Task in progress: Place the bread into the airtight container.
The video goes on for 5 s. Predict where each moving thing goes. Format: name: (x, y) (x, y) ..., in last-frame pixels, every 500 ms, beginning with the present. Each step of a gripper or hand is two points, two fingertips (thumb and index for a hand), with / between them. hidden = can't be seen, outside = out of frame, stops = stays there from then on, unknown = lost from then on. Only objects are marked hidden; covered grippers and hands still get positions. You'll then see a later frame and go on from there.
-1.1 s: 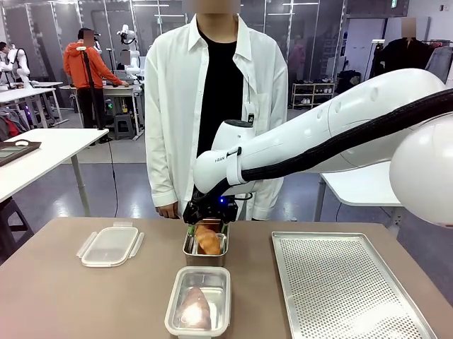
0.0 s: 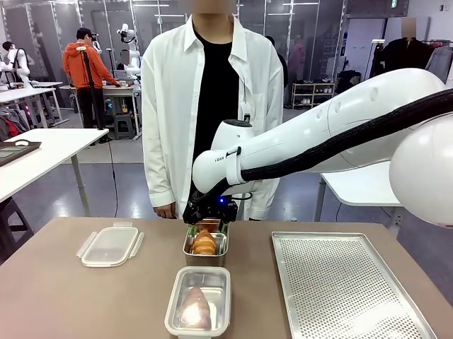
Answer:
clear plastic snap lid: (111, 245) (111, 245) (111, 245) (117, 240) (149, 214) (180, 189) (205, 226) (206, 237) stops
human hand on the left: (173, 215)/(170, 220) (169, 215)/(165, 220) (158, 210)/(155, 216) (143, 197)/(140, 206) (156, 187)/(150, 200) (169, 177)/(160, 195) (185, 220)/(176, 230) (187, 227)/(176, 238) (188, 227)/(177, 238) (190, 230)/(181, 246) (190, 233)/(177, 250)
human hand on the right: (248, 220)/(253, 227) outside outside (219, 213)/(221, 220) (207, 195)/(206, 204) (196, 177)/(192, 187) (226, 223)/(234, 232) (227, 234)/(237, 245) (227, 233)/(238, 246) (224, 234)/(233, 256) (221, 226)/(228, 242)
robot's right gripper: (219, 232)/(192, 233) (219, 232)/(192, 233) (236, 200)/(208, 200) (306, 150)/(280, 151) (402, 118)/(378, 118) outside/(441, 113) stops

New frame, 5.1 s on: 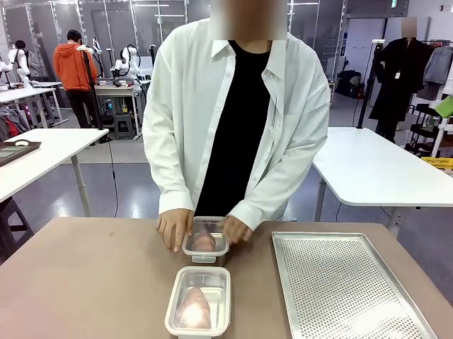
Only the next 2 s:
human hand on the left: (190, 234)/(176, 251) (207, 245)/(203, 259) (187, 220)/(181, 232) (164, 205)/(163, 213) (178, 215)/(172, 220)
human hand on the right: (221, 225)/(226, 239) (212, 218)/(208, 229) (224, 201)/(228, 215) (274, 202)/(288, 213) (273, 215)/(279, 220)

